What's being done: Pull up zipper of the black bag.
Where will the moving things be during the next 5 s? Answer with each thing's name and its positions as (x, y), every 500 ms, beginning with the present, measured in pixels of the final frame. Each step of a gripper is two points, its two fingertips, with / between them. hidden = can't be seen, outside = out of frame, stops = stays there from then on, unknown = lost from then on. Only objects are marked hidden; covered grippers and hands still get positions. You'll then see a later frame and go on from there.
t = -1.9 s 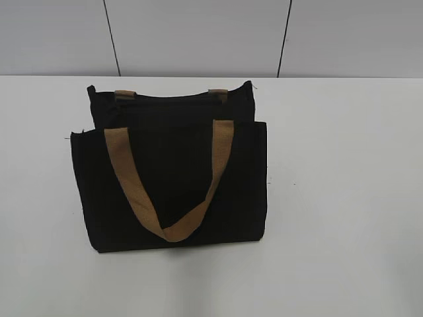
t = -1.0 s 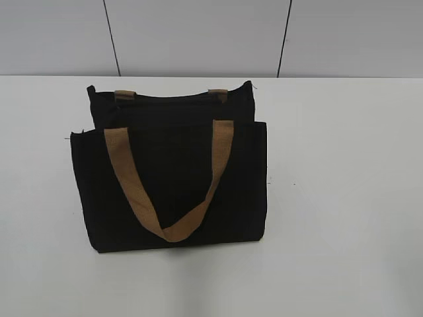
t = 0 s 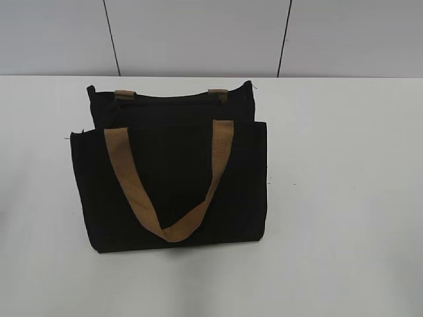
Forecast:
silver zipper pull with ring: hidden hidden hidden hidden hidden (73, 114) (78, 113) (82, 109) (81, 106) stops
robot's left gripper: outside (17, 144)/(40, 154) (72, 176)/(85, 189) (106, 171)/(115, 185) (125, 178)/(125, 179) (88, 138)/(89, 140) (43, 81)/(44, 82) (47, 79)/(48, 80) (52, 63)/(54, 64) (52, 58)/(54, 59) (54, 55)/(55, 56)
robot's right gripper: outside outside outside outside outside outside (150, 18)/outside outside outside (330, 123)/(378, 116) (116, 111)/(156, 107)

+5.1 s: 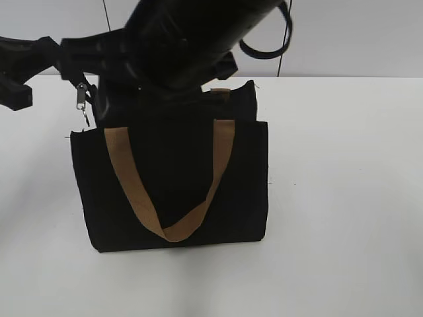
black bag with tan handles: (171, 170) (170, 169) (171, 168) (171, 169) (171, 171) (170, 171) (170, 171) (172, 172) (179, 168) stops
silver zipper pull with ring: (82, 103) (83, 100) (87, 96) (89, 96) (90, 95) (96, 94) (112, 95) (191, 104) (234, 95) (232, 106) (231, 110)
robot's left gripper: (53, 53)/(54, 53) (52, 46)/(53, 47) (54, 44)/(55, 45) (55, 47)/(56, 48) (61, 111)/(62, 112) (47, 119)/(48, 119) (43, 124)/(45, 124) (38, 123)/(40, 123) (46, 128)/(47, 128) (47, 129)/(48, 129) (29, 125)/(60, 132)
robot's right gripper: (102, 112)/(138, 108) (60, 116)/(88, 114) (68, 106)/(91, 106) (81, 113)/(86, 112) (80, 113)/(86, 112) (83, 101)/(84, 101) (122, 92)/(122, 92) (209, 109)/(209, 109) (260, 95)/(260, 95) (276, 93)/(277, 93) (260, 93)/(293, 79)

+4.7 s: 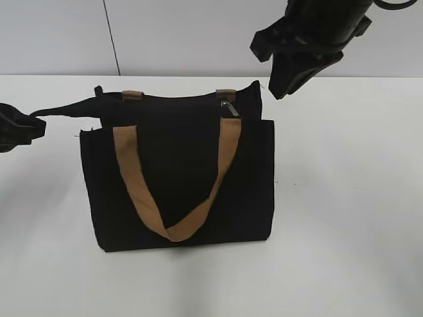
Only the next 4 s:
robot's left gripper: (39, 127)/(48, 129) (24, 115)/(54, 121) outside/(27, 95) outside/(1, 160) outside outside outside outside outside
robot's right gripper: (275, 95)/(283, 93) (271, 72)/(306, 56) (304, 61)/(341, 42) (337, 105)/(373, 81) outside outside outside outside outside

